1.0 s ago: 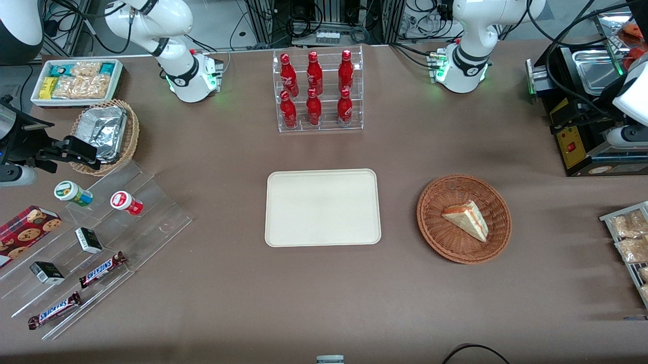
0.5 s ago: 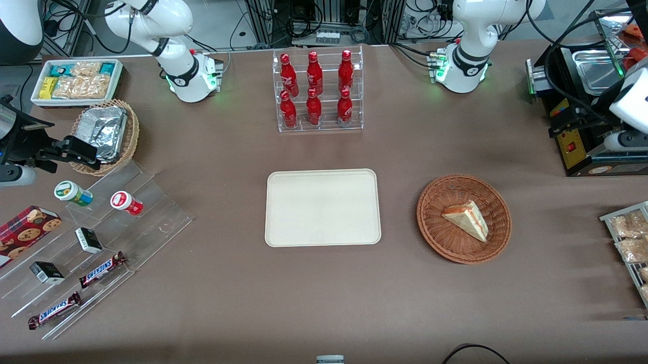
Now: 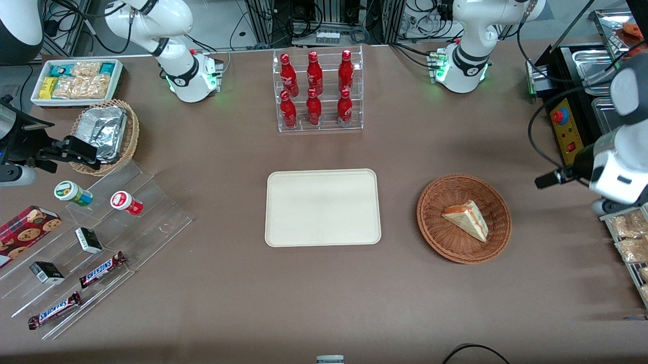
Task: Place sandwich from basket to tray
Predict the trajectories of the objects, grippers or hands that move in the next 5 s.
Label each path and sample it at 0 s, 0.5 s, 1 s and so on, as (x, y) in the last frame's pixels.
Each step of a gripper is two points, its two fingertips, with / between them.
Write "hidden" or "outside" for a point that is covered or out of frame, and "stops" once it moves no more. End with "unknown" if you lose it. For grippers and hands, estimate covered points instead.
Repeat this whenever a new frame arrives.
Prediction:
triangular sandwich: (467, 219) (467, 219) (467, 219) (467, 219) (467, 219) (467, 219) (468, 219) (469, 219) (447, 205) (400, 208) (369, 209)
gripper: (539, 184)/(572, 172) (526, 211)/(548, 189) (477, 227)/(494, 203) (473, 229)/(487, 206) (469, 229)/(483, 205) (464, 228)/(478, 205) (463, 224)/(471, 210) (470, 215)/(474, 209) (444, 197)/(448, 194) (391, 193)/(396, 192) (362, 195)/(366, 194)

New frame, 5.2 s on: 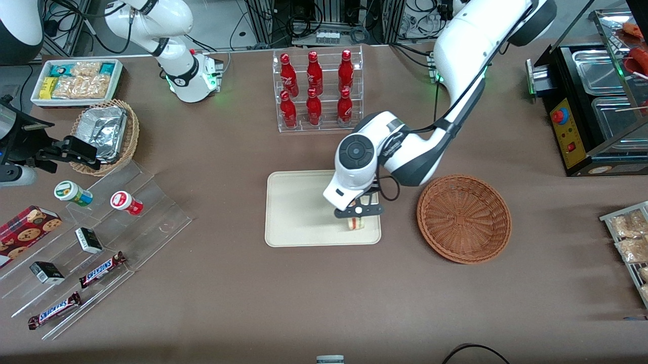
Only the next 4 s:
triangular sandwich: (355, 209) (340, 213) stops
gripper: (352, 197)/(357, 197) (338, 202)/(342, 202) (335, 203)/(340, 203) (327, 207)/(349, 205) (346, 210)/(377, 202) (411, 191)/(445, 176) (486, 171)/(525, 156) (529, 148)/(570, 140) (548, 143)/(588, 139)

